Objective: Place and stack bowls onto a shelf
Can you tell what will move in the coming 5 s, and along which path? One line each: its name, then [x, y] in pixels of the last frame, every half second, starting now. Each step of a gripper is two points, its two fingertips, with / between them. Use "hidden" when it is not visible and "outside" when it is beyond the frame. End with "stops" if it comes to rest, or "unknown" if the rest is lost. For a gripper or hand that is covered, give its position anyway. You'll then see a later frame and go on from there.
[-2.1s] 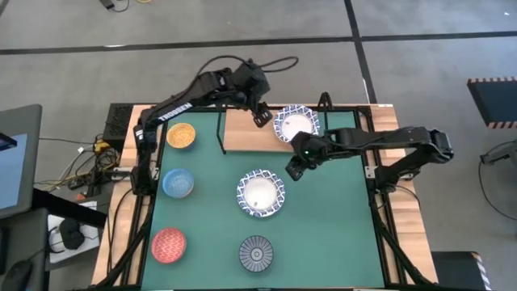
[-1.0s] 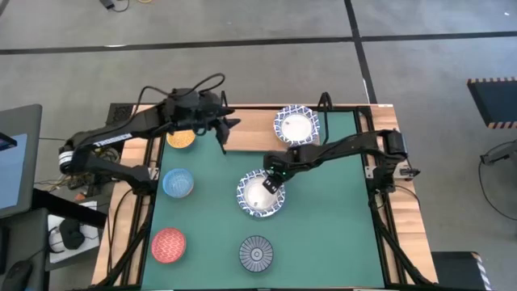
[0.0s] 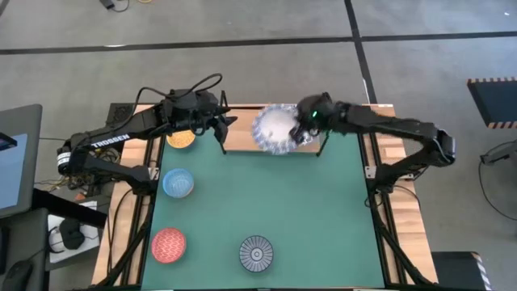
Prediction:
blue and white patterned plate: [277, 129] [296, 122] stops
black and white striped bowl: [256, 254] [256, 254] [256, 254] [256, 254] [256, 254] [256, 254] [256, 254] [256, 254] [256, 254] [260, 252] [262, 245]
robot's left gripper: [231, 109]/[237, 116] [233, 112]/[238, 120] [232, 115]/[238, 123] [225, 115]/[232, 122] [221, 151]/[228, 158] [249, 216]/[253, 224] [243, 232]/[246, 241] [241, 240]/[242, 251] [237, 244]/[238, 255] [237, 237]/[240, 248] [242, 229]/[245, 240]
robot's right gripper: [294, 119]/[294, 119] [308, 112]/[310, 111] [307, 108]/[315, 103] [282, 123]/[287, 117] [272, 145]/[275, 138] [280, 149]/[283, 142] [280, 182]/[284, 176] [280, 240]/[284, 232] [263, 240]/[268, 232] [268, 245]/[272, 237] [268, 239]/[268, 238]

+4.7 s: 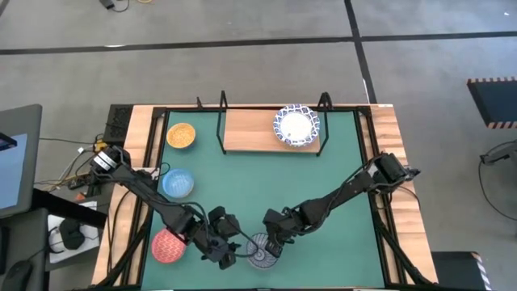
black and white striped bowl: [263, 251] [262, 241] [269, 210] [259, 173] [249, 135] [248, 127] stops
robot's left gripper: [239, 234]/[242, 246] [243, 226]/[247, 236] [249, 208]/[254, 217] [249, 169]/[255, 177] [211, 129]/[220, 133] [198, 127]/[208, 130] [195, 120]/[204, 123] [186, 110]/[195, 112] [177, 129]/[186, 128] [175, 122]/[184, 119] [182, 118]/[190, 115]
robot's right gripper: [268, 243]/[271, 237] [267, 228]/[268, 227] [277, 197]/[278, 196] [273, 141]/[274, 140] [256, 116]/[257, 115] [257, 116]/[258, 115] [257, 118]/[259, 116] [252, 113]/[257, 108] [247, 113]/[252, 107] stops

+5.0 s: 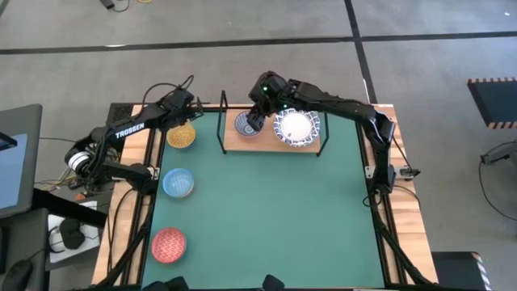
yellow patterned bowl: [181, 136] [181, 136] [180, 136] [180, 136] [176, 139] [177, 139] [192, 128] [211, 123] [229, 122] [243, 124] [254, 128]
robot's left gripper: [182, 118]/[190, 115] [192, 107]/[198, 107] [188, 130]/[193, 129] [187, 139]/[193, 140] [185, 147]/[189, 148] [189, 146]/[189, 146] [198, 138]/[198, 138] [204, 134]/[204, 134] [219, 125]/[219, 125] [230, 124]/[230, 124] [242, 126]/[242, 126]
robot's right gripper: [247, 116]/[252, 110] [252, 106]/[257, 98] [253, 106]/[258, 98] [254, 107]/[259, 100] [254, 110]/[259, 102] [253, 110]/[258, 103] [253, 109]/[259, 101] [242, 104]/[245, 96] [236, 107]/[240, 98] [252, 114]/[256, 104] [260, 114]/[262, 110]

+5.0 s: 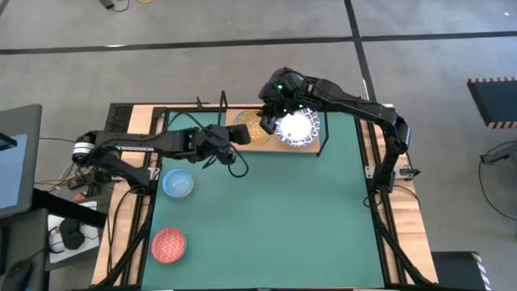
yellow patterned bowl: [254, 128] [271, 135] [256, 126] [245, 118] [248, 120] stops
light blue bowl: [178, 184] [178, 184] [178, 184] [178, 184] [178, 184] [178, 184] [179, 184] [180, 184] [183, 176] [191, 141] [200, 109]
robot's left gripper: [242, 126]/[242, 126] [255, 124]/[255, 124] [240, 104]/[240, 104] [202, 106]/[206, 110] [202, 128]/[209, 135] [199, 143]/[206, 148] [176, 162]/[184, 168] [171, 175]/[177, 179] [173, 175]/[174, 175] [180, 135]/[180, 135] [187, 104]/[187, 104]
robot's right gripper: [260, 114]/[262, 110] [275, 123]/[276, 121] [261, 102]/[262, 101] [252, 109]/[253, 109] [255, 112]/[256, 111] [251, 114]/[256, 111] [248, 100]/[254, 94] [246, 103]/[253, 97] [244, 107]/[249, 100] [229, 119]/[231, 111] [218, 109]/[222, 97]

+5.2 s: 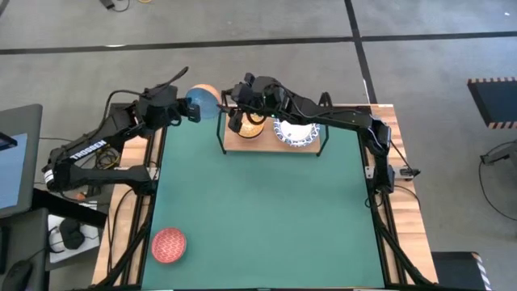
light blue bowl: [204, 101] [221, 104] [238, 107] [251, 112] [248, 120] [246, 124] stops
robot's left gripper: [190, 98]/[190, 98] [209, 95]/[209, 95] [218, 105]/[222, 106] [213, 108]/[219, 111] [215, 120]/[221, 124] [210, 128]/[216, 131] [204, 149]/[210, 153] [200, 158]/[205, 162] [187, 179]/[191, 184] [181, 197]/[185, 202] [170, 223]/[171, 229]
robot's right gripper: [218, 105]/[223, 93] [229, 90]/[237, 80] [238, 86]/[241, 83] [256, 108]/[258, 107] [254, 119]/[256, 117] [243, 118]/[250, 115] [249, 118]/[255, 114] [252, 123]/[258, 118] [250, 115]/[255, 109] [255, 125]/[259, 119] [253, 127]/[258, 121]

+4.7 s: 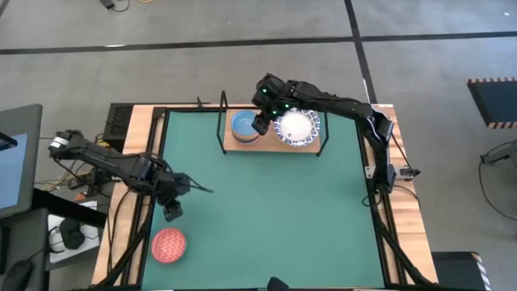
red patterned bowl: [169, 245] [169, 248] [169, 251] [170, 254] [177, 245] [186, 230] [201, 189] [217, 148] [232, 115] [244, 113] [246, 116]
robot's left gripper: [177, 208]/[179, 214] [170, 222]/[171, 226] [169, 228]/[170, 233] [172, 230]/[172, 235] [170, 234]/[169, 240] [187, 217]/[188, 217] [197, 144]/[197, 144] [209, 108]/[209, 108] [217, 101]/[218, 102] [231, 103]/[237, 108] [228, 108]/[235, 114]
robot's right gripper: [253, 125]/[257, 119] [252, 128]/[257, 122] [252, 128]/[257, 122] [252, 128]/[257, 122] [252, 128]/[257, 122] [249, 123]/[254, 117] [238, 117]/[242, 110] [230, 112]/[235, 101] [239, 103]/[243, 97] [250, 95]/[251, 94] [252, 106]/[253, 105]

